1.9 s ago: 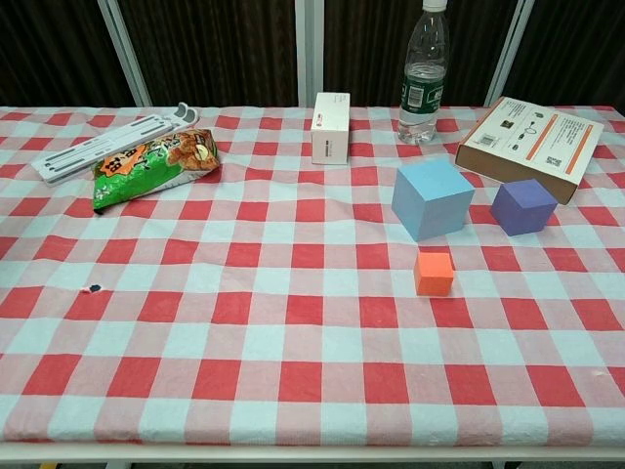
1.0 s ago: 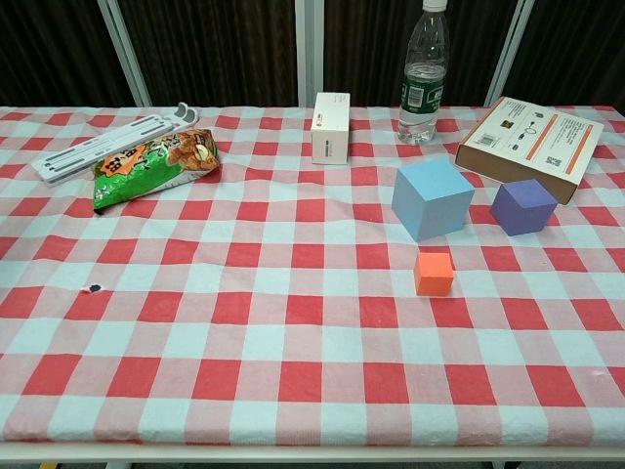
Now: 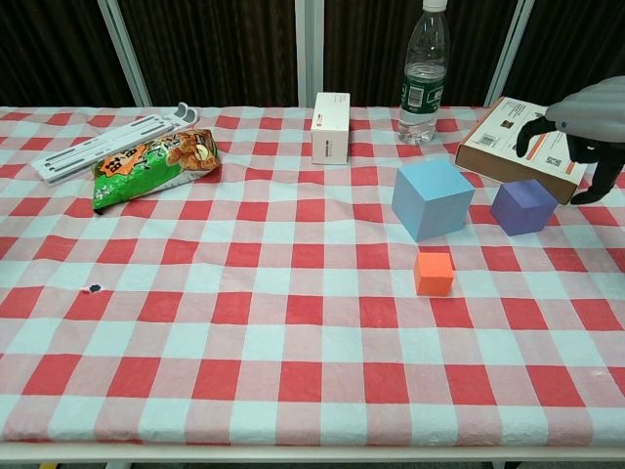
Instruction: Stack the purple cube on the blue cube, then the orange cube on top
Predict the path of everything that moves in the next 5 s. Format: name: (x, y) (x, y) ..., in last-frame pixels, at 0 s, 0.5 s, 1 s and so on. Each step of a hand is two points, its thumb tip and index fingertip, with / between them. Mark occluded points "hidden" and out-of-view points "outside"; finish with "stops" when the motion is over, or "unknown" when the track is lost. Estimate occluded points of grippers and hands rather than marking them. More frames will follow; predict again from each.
purple cube: (523, 207) (523, 207) (523, 207) (526, 192) (500, 134) (462, 141) (450, 159) stops
silver robot hand with black fingers: (572, 201)/(520, 155) (553, 221)/(505, 173) (538, 218)/(507, 182) (541, 202)/(513, 168) (516, 144)/(485, 106) (476, 150)/(446, 113) (462, 167)/(434, 133) (463, 173)/(434, 135) (456, 148)/(420, 109) (478, 141)/(429, 96) (502, 230)/(454, 189)

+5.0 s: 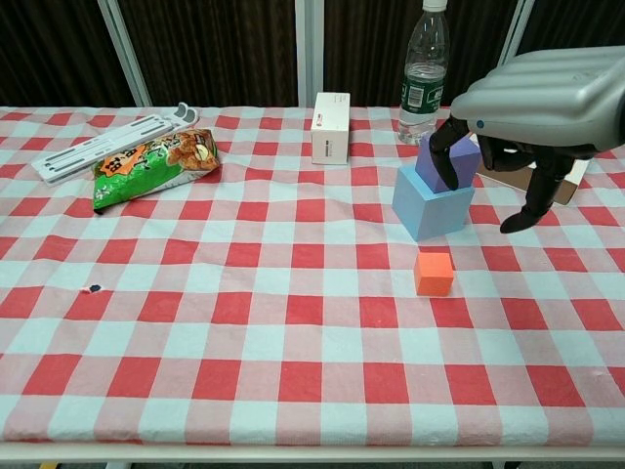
orange cube: (434, 274) (434, 274) (434, 274) (434, 274) (434, 274) (434, 274) (434, 274) (433, 273) (428, 267) (438, 170) (441, 105)
silver robot hand with black fingers: (502, 230)/(454, 189) (490, 258)/(460, 223) (481, 274)/(453, 237) (469, 283)/(438, 242) (456, 289)/(426, 247) (447, 289)/(424, 250) (443, 290)/(423, 252) (441, 289)/(423, 251) (440, 282)/(421, 247) (450, 184)/(432, 146) (454, 116)/(435, 78)

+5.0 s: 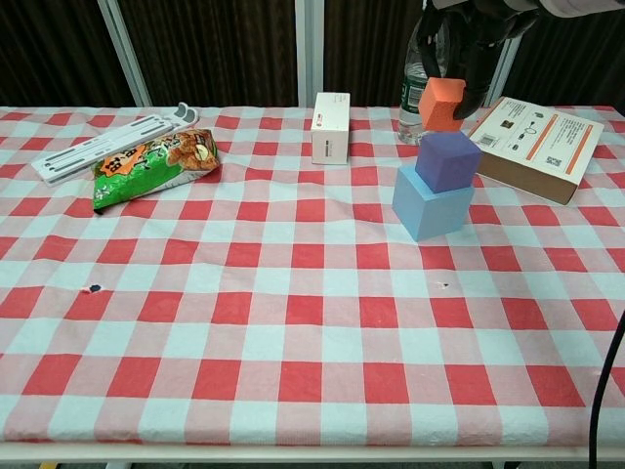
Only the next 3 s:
orange cube: (441, 105) (462, 108) (468, 122) (463, 127) stops
silver robot hand with black fingers: (454, 116)/(435, 78) (476, 118)/(450, 86) (481, 131)/(455, 101) (475, 135)/(448, 104) (473, 136)/(435, 99) outside outside

